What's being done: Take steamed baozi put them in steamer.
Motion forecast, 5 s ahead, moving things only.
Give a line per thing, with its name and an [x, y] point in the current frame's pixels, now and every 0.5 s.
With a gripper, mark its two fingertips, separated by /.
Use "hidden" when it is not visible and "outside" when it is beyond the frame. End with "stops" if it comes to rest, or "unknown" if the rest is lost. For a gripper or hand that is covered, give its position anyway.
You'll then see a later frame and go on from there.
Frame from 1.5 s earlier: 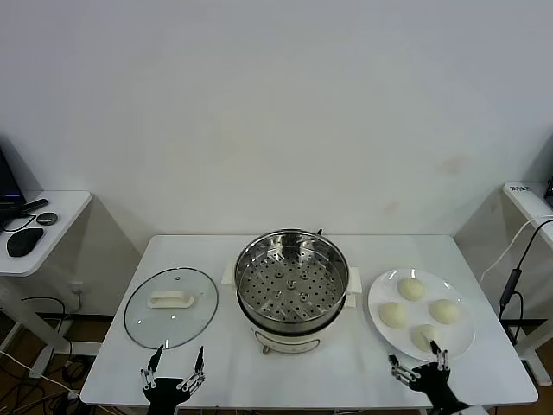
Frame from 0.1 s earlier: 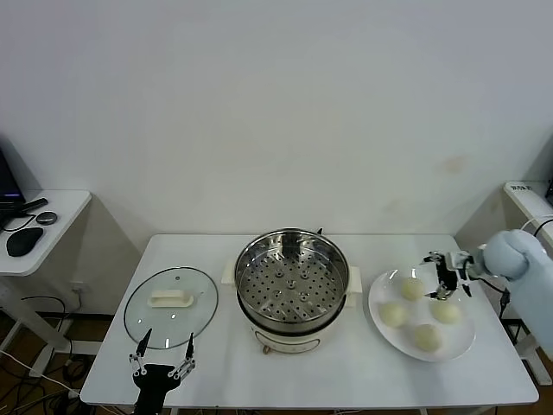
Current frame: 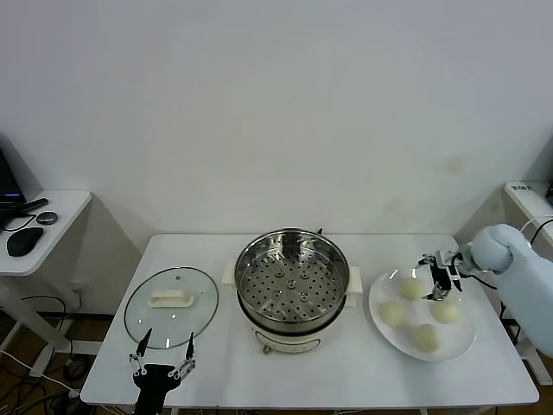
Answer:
white steamed baozi: [412, 289] [412, 289] [412, 289] [404, 273] [388, 238] [343, 228] [298, 243] [290, 254] stops
robot's left gripper: [150, 330]/[191, 334] [148, 328]/[189, 332] [146, 327]/[187, 331] [146, 325]/[187, 330] [147, 320]/[188, 325] [140, 316]/[182, 320] [133, 315]/[176, 318] [133, 317]/[175, 320] [135, 316]/[178, 320] [135, 309]/[178, 314] [139, 307]/[181, 313]
robot's right gripper: [416, 269]/[422, 298] [413, 274]/[420, 301] [411, 279]/[416, 301] [413, 284]/[417, 298] [406, 241]/[411, 256] [326, 215]/[337, 230] [283, 244]/[299, 252] [282, 253]/[298, 257] [273, 251]/[302, 257] [314, 221]/[342, 242] [383, 254]/[399, 285]

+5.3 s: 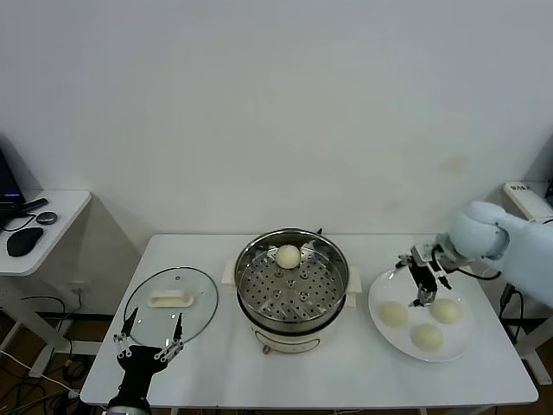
white steamed baozi: [393, 315] [393, 315] [393, 315] [392, 313] [374, 301] [332, 278] [289, 254] [264, 273] [261, 277] stops
robot's left gripper: [136, 309]/[179, 314] [130, 310]/[174, 315] [129, 311]/[172, 316] [127, 312]/[171, 316] [134, 307]/[177, 311] [139, 301]/[181, 306] [133, 300]/[176, 304] [128, 300]/[172, 304] [126, 299]/[170, 303] [129, 297]/[173, 301] [135, 300]/[178, 305]
robot's right gripper: [395, 276]/[408, 307] [401, 289]/[412, 319] [389, 295]/[399, 324] [388, 304]/[394, 323] [397, 287]/[402, 302] [351, 231]/[356, 247] [289, 249]/[292, 265] [263, 267]/[266, 284] [257, 266]/[260, 291] [291, 243]/[299, 276] [382, 264]/[398, 297]

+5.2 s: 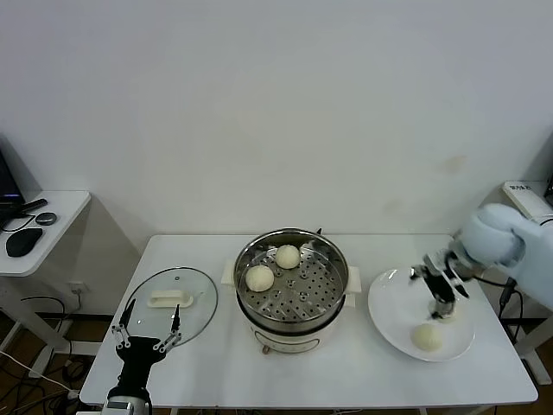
white steamed baozi: [427, 337] [427, 337] [427, 337] [419, 312] [410, 281] [376, 267] [304, 277] [289, 291] [289, 303] stops
robot's left gripper: [134, 300]/[177, 306] [130, 305]/[174, 310] [128, 306]/[172, 310] [129, 306]/[172, 310] [131, 303]/[174, 308] [129, 299]/[172, 304] [118, 301]/[163, 305] [115, 302]/[160, 305] [114, 302]/[159, 305] [117, 297]/[162, 301] [129, 295]/[172, 300]
robot's right gripper: [410, 286]/[427, 319] [432, 314]/[447, 346] [425, 319]/[438, 351] [422, 324]/[431, 347] [422, 303]/[428, 318] [363, 233]/[370, 250] [289, 266]/[304, 277] [279, 296]/[298, 301] [274, 302]/[304, 306] [288, 262]/[320, 277] [387, 248]/[404, 279]

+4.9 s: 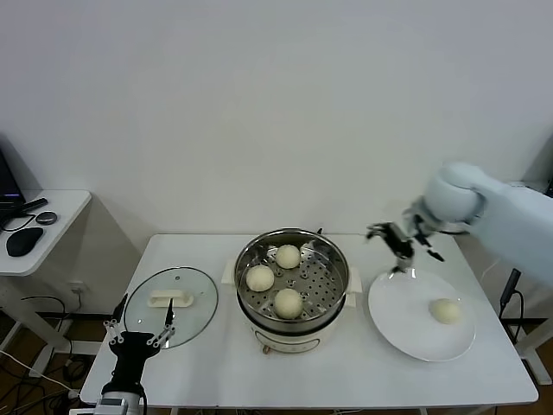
white steamed baozi: [445, 311] [445, 311] [445, 310] [446, 310] [446, 309] [398, 290] [351, 270] [313, 257] [315, 268] [316, 278] [316, 278]
robot's right gripper: [366, 244]/[386, 273] [441, 273]/[453, 305] [456, 295]/[466, 325] [446, 296]/[454, 325] [443, 300]/[448, 319] [431, 269]/[434, 286] [344, 219]/[347, 239] [314, 253]/[317, 273] [317, 270]/[319, 289] [317, 261]/[318, 289] [320, 246]/[318, 279]

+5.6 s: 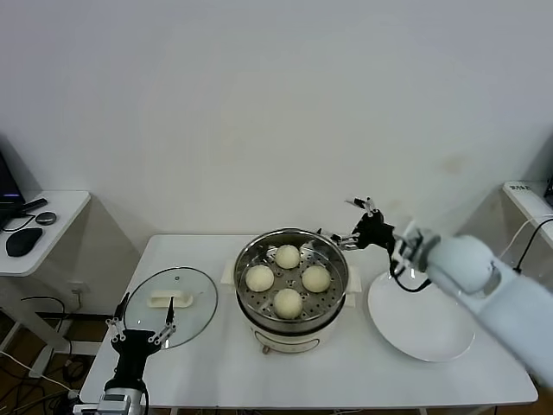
glass lid with white handle: [171, 308] [171, 308] [171, 308] [171, 308] [171, 308] [164, 301] [153, 291] [142, 280] [177, 271] [243, 264] [267, 266]
robot's left gripper: [128, 293]/[171, 298] [133, 299]/[174, 305] [141, 297]/[168, 314] [164, 293]/[172, 313] [162, 277]/[166, 298] [163, 273]/[166, 288] [160, 278]/[161, 282] [134, 262]/[135, 265] [151, 228]/[153, 231] [231, 226]/[232, 229] [274, 233]/[274, 236]
robot's right gripper: [345, 199]/[324, 229] [392, 230]/[358, 247] [474, 300]/[432, 302] [493, 326]/[449, 324] [494, 335]/[450, 332] [490, 338]/[447, 335] [484, 335]/[440, 334] [472, 332]/[430, 333] [454, 331]/[414, 333] [434, 330]/[396, 333] [428, 331]/[391, 335]

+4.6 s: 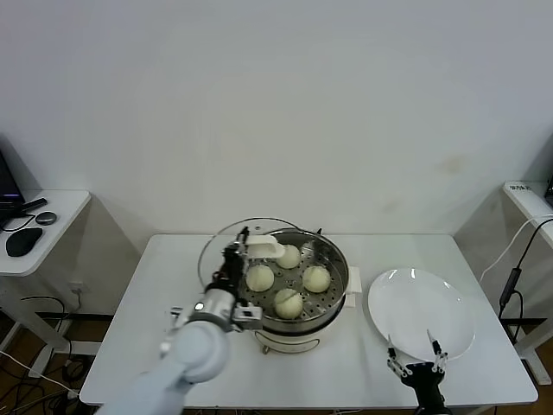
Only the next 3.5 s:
glass lid with white handle: [256, 263] [269, 267] [283, 271] [291, 274] stops
robot's left gripper: [243, 228]/[244, 231] [278, 234]/[279, 237] [284, 240]/[284, 243] [285, 243]/[285, 246] [285, 242]/[287, 254] [250, 257]/[278, 281] [179, 317]/[221, 324] [154, 358]/[193, 357]
robot's right gripper: [432, 330]/[394, 334] [427, 331]/[390, 336] [429, 330]/[392, 335] [429, 331]/[391, 335] [426, 331]/[389, 336] [425, 333]/[388, 338] [410, 338]/[375, 346] [400, 345]/[365, 353]

